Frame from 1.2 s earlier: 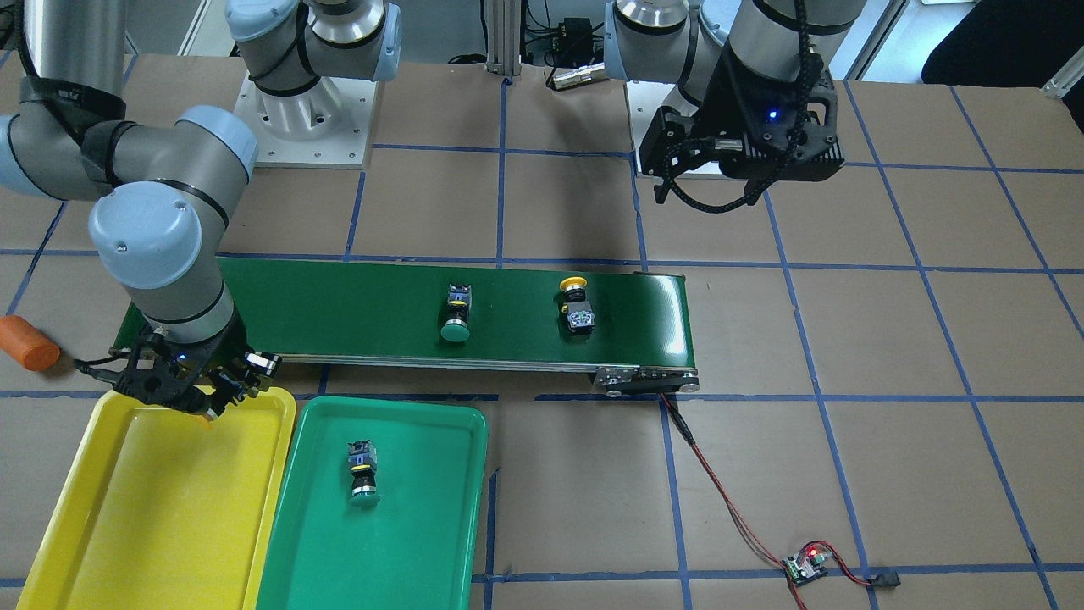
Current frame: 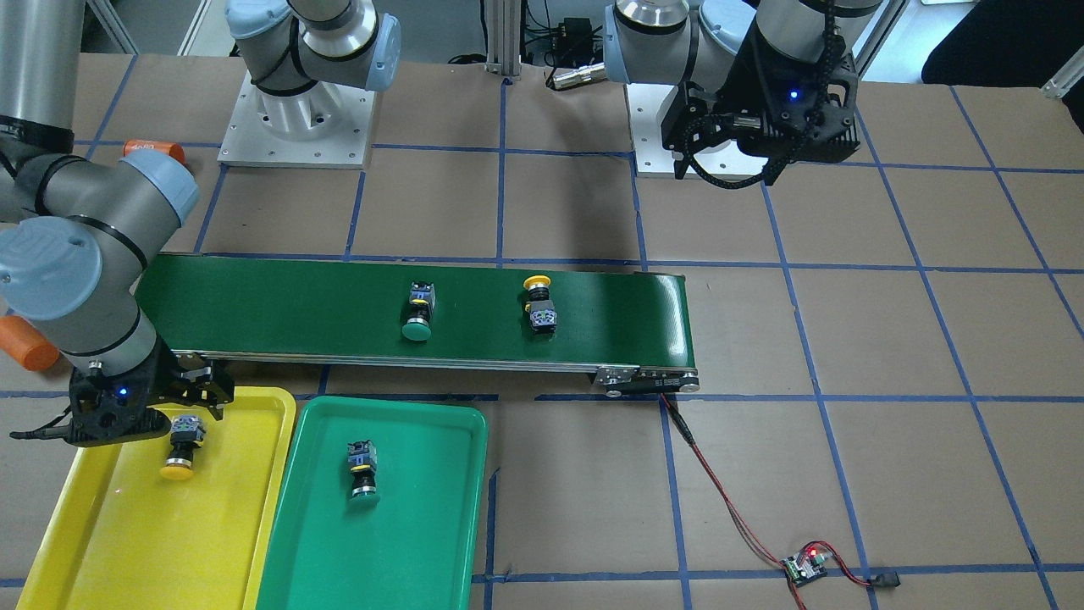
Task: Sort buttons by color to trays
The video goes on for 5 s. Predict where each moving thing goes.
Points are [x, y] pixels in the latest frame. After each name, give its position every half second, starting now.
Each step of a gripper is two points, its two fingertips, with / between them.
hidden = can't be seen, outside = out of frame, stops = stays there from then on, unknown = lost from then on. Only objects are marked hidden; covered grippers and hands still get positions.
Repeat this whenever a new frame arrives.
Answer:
green push button: [418, 312] [409, 312] [395, 311] [381, 310] [367, 310] [351, 316] [332, 337] [314, 365] [322, 467] stops
yellow push button: [539, 305] [529, 303] [516, 303] [502, 303] [488, 302] [474, 301] [461, 301] [447, 300] [427, 300] [413, 299] [398, 299]
robot's left gripper: [762, 180]/[682, 174] [805, 210]/[725, 206] [815, 219]/[735, 215] stops
robot's right gripper: [218, 412]/[143, 423] [263, 336]/[189, 351] [345, 275]/[275, 284] [374, 283]/[309, 290] [385, 293]/[324, 295] [372, 294]/[339, 295] [341, 315]/[317, 316] [330, 389]/[305, 390] [337, 448]/[312, 448] [343, 437]/[286, 437] [353, 333]/[284, 331]

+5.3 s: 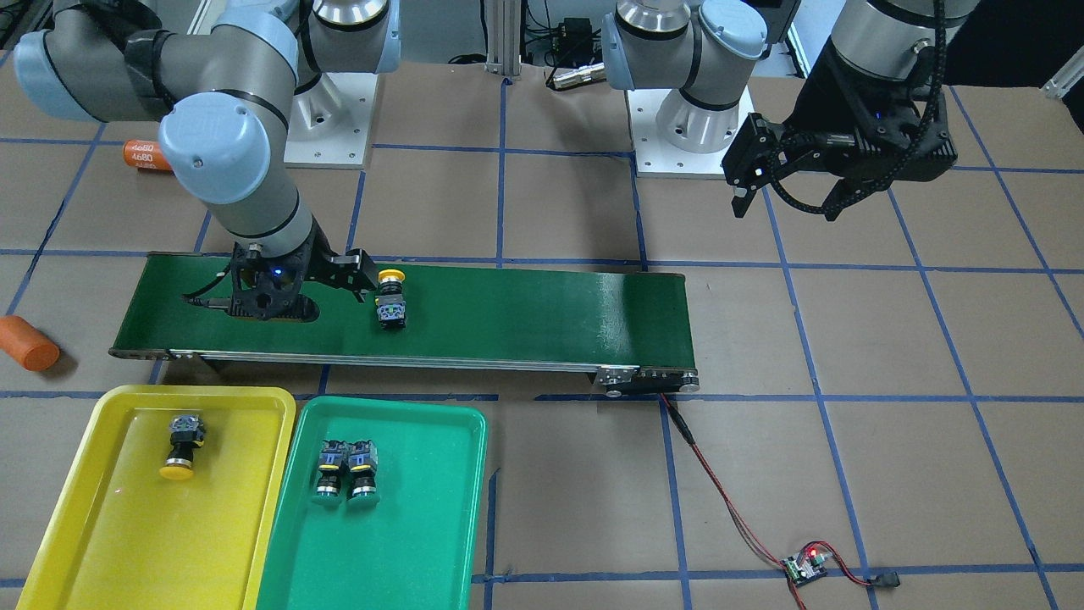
yellow push button: [391, 298] [375, 299] [358, 302] [322, 339] [286, 376] [245, 421] [222, 458] [225, 469] stops
robot's right gripper: [362, 294]/[295, 292] [390, 286]/[327, 287] [389, 303]/[330, 303] [360, 311]/[333, 311] [316, 363]/[284, 363] [250, 447]/[217, 449] [234, 457]/[178, 461] [248, 367]/[167, 366] [311, 204]/[227, 197] [319, 138]/[237, 133] [313, 150]/[233, 144]

